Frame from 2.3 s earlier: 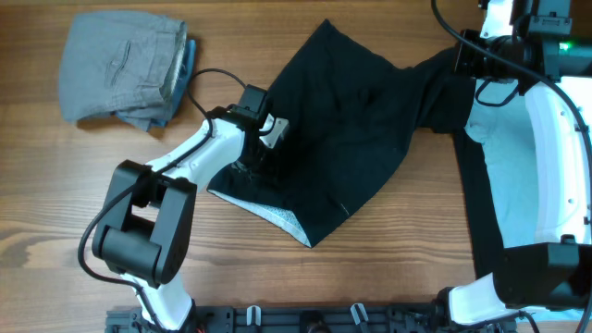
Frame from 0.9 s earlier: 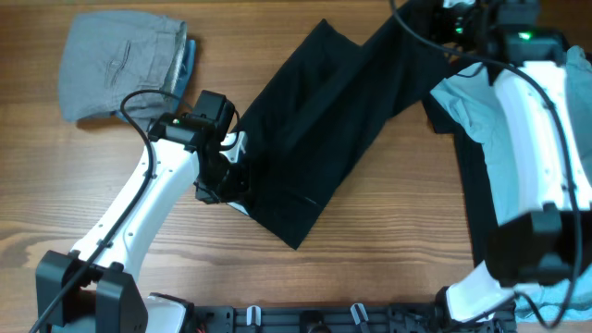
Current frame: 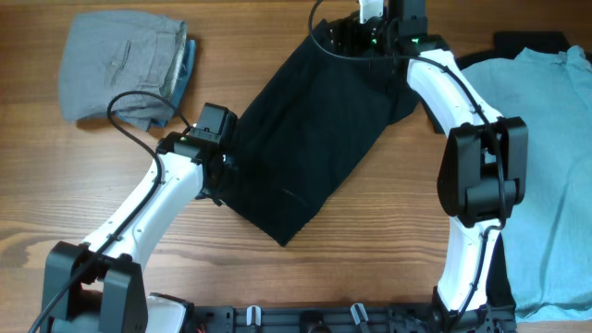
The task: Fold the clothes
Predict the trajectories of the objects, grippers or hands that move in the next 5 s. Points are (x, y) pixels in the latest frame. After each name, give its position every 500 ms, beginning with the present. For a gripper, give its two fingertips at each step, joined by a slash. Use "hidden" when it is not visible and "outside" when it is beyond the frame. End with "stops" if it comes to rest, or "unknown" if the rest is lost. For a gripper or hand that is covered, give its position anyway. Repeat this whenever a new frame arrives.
black shorts: (311, 132) (311, 132) (279, 135) (262, 134) (270, 128) (279, 123) (260, 133) (265, 143) (265, 143) (271, 145) (278, 146)
robot's left gripper: (211, 188)/(234, 184) (219, 179)/(246, 174) (183, 182)/(188, 180) (157, 180)/(168, 175) (150, 163)/(185, 150) (220, 234)/(247, 220) (193, 227)/(193, 227) (159, 228)/(171, 214) (128, 207)/(159, 175) (140, 194)/(170, 169) (183, 203)/(184, 203)
robot's right gripper: (322, 30)/(353, 17) (408, 74)/(441, 88) (370, 89)/(404, 97) (374, 95)/(375, 95) (395, 96)/(406, 100) (398, 88)/(415, 93) (365, 104)/(395, 104) (400, 158)/(421, 162) (347, 113)/(352, 111) (340, 146)/(344, 146) (344, 152)/(346, 152)

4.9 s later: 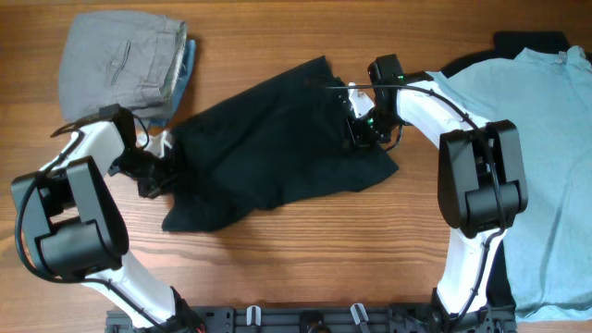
black shorts: (277, 146) (285, 148) (293, 149) (302, 151) (302, 151) (323, 157) (340, 162) (341, 160) (341, 158) (359, 146) (364, 145)
robot's left gripper: (192, 187)/(192, 187) (173, 145)/(174, 144) (281, 126)/(296, 124) (265, 129)/(308, 117) (206, 128)/(216, 126) (240, 129)/(252, 127) (252, 154)/(262, 153) (250, 154)/(264, 153) (241, 156)/(274, 152) (237, 156)/(278, 151) (265, 156)/(294, 150)
robot's right gripper: (341, 148)/(344, 147) (363, 129)/(367, 128) (409, 117)/(414, 119) (392, 114)/(405, 117) (282, 164)/(303, 147) (360, 151)/(391, 154) (331, 133)/(339, 129) (318, 154)/(331, 144) (362, 118)/(362, 118) (395, 134)/(396, 134) (400, 106)/(412, 108)

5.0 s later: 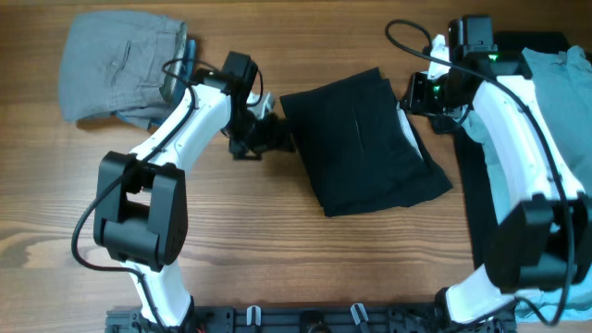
black shorts: (364, 145) (368, 146) (368, 149) (326, 153) (316, 154) (317, 148) (312, 126) (321, 123) (242, 83) (151, 50) (113, 73)
robot's left gripper: (265, 156)/(294, 150) (304, 131)/(320, 130) (337, 171)/(339, 170) (240, 110)/(249, 108) (248, 117)/(268, 112) (277, 160)/(285, 157) (254, 148)/(285, 129) (300, 129)/(327, 116) (294, 147)/(296, 146) (125, 26)/(128, 23) (64, 89)/(96, 56)
robot's right gripper: (400, 106)/(412, 108) (404, 169)/(405, 169) (422, 117)/(425, 118) (382, 117)/(386, 117) (367, 142)/(368, 142) (379, 120)/(383, 120) (361, 137)/(365, 137) (359, 136)/(363, 136) (363, 143)/(366, 143) (377, 121)/(381, 121) (376, 122)/(380, 123)

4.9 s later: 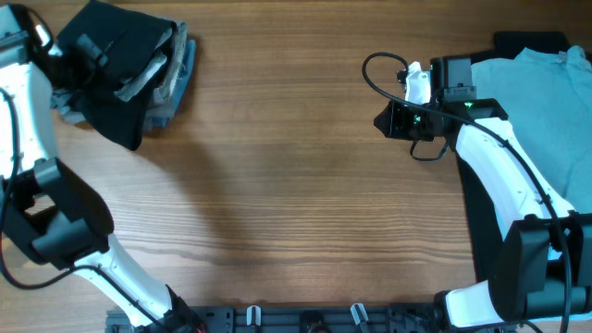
robot's left gripper: (78, 93)/(108, 60) (82, 52)/(82, 52) (123, 73)/(127, 71) (152, 75)/(178, 65) (72, 68)/(139, 62) (70, 72)/(138, 67) (71, 73)/(139, 67) (71, 73)/(139, 67) (69, 72)/(139, 68) (95, 148)/(157, 145) (154, 180)/(200, 181)
robot's right gripper: (376, 122)/(380, 123) (375, 122)/(380, 123) (376, 122)/(380, 123) (381, 120)/(383, 121) (405, 132)/(454, 114) (409, 130)/(461, 118) (401, 180)/(450, 163) (394, 182)/(440, 166) stops

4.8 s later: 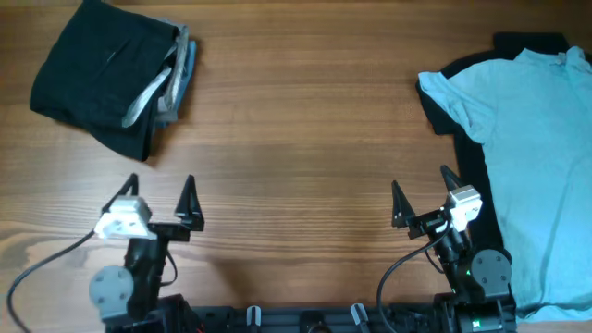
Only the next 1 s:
robot's left gripper: (136, 174)/(188, 175) (154, 180)/(200, 180) (154, 180)/(200, 180)

